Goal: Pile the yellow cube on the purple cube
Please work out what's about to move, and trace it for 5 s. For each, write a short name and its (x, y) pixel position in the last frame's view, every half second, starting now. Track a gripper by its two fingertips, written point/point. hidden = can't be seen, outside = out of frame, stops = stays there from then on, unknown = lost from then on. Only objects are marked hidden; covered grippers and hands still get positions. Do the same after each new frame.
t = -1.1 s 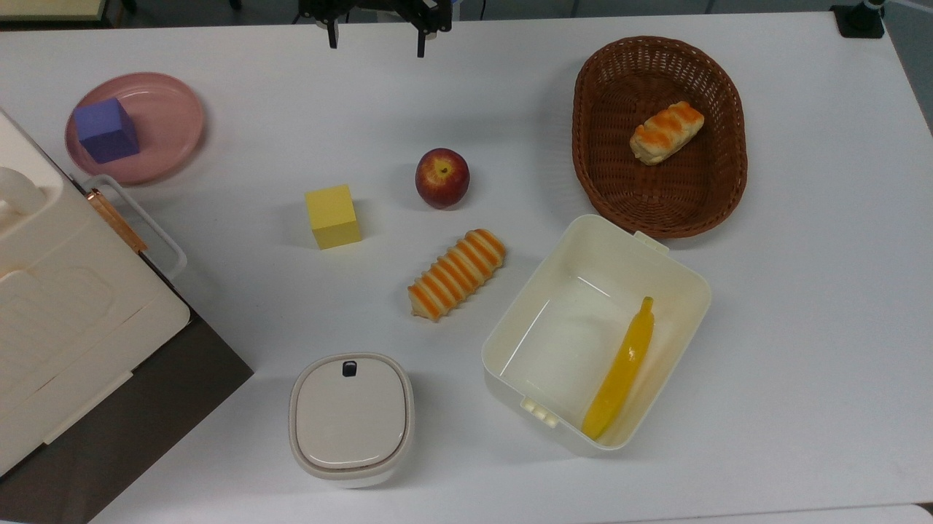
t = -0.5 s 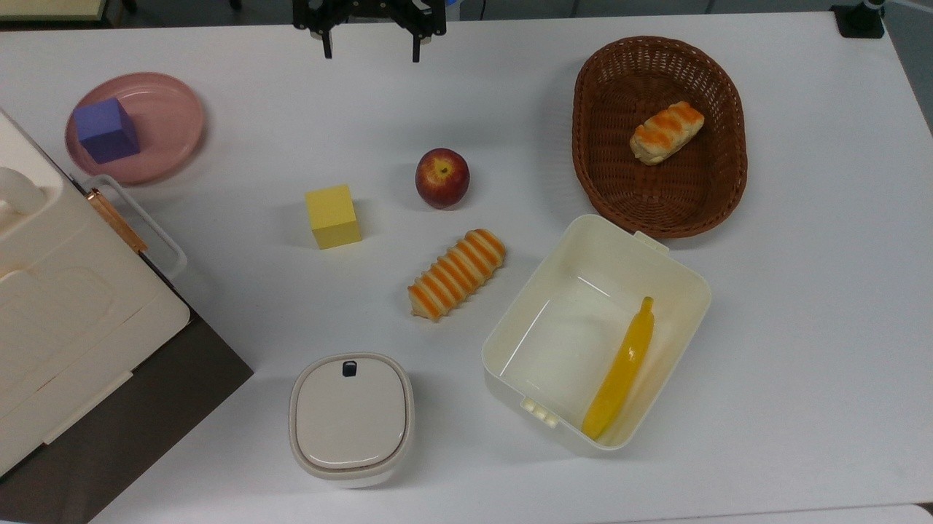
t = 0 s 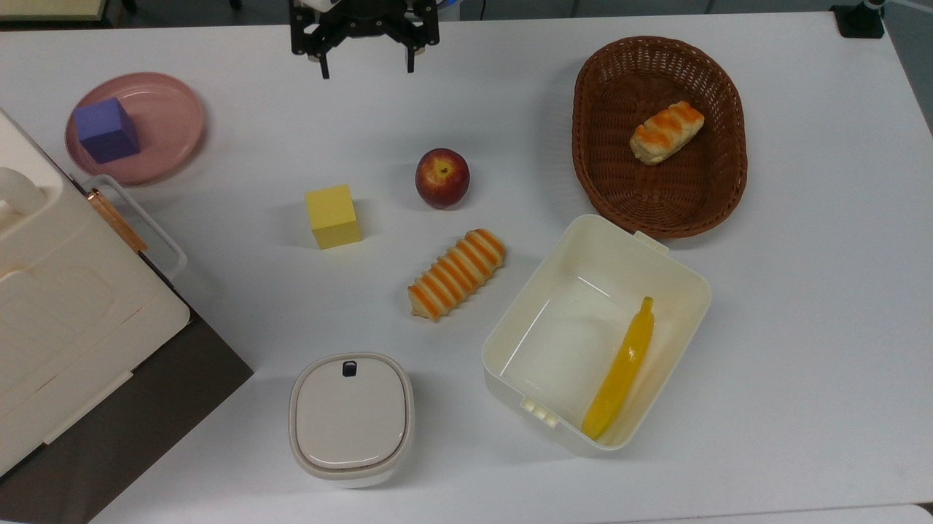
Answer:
yellow cube: (334, 217) (334, 217) (334, 217) (325, 221) (321, 224) (320, 224) (315, 223) (289, 196) (211, 111) (128, 69) (81, 82)
gripper: (328, 72)/(404, 67) (309, 113)/(381, 106) (292, 167)/(359, 161) (284, 212)/(347, 206) (282, 215)/(345, 209) (276, 211)/(339, 203) (291, 215)/(335, 209) (264, 182)/(301, 177) (188, 99)/(227, 92) (100, 57)/(139, 49) (56, 72)/(94, 65)

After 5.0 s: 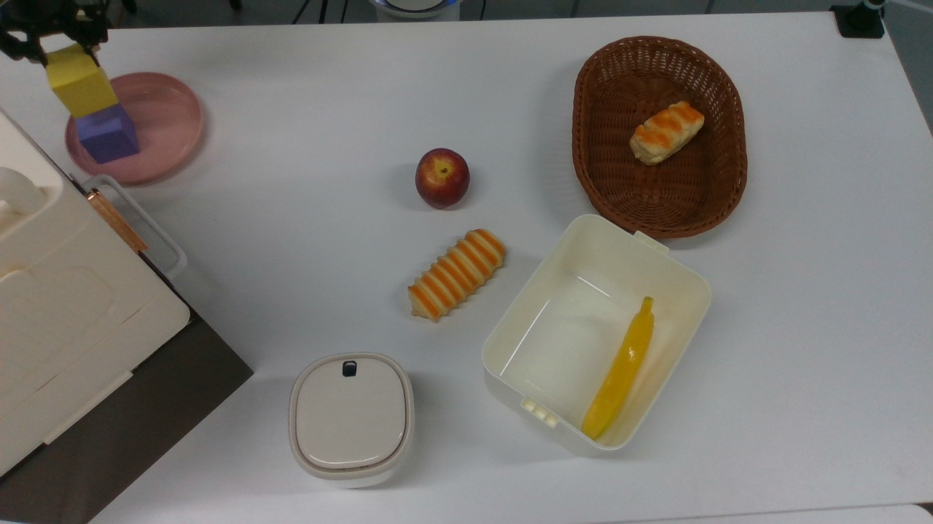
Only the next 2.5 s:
yellow cube: (82, 82) (75, 100) stops
gripper: (56, 72)/(95, 64) (47, 92)/(92, 84) (28, 91)/(98, 78) (48, 65)/(122, 53) (187, 98)/(264, 102) (305, 73)/(384, 82)

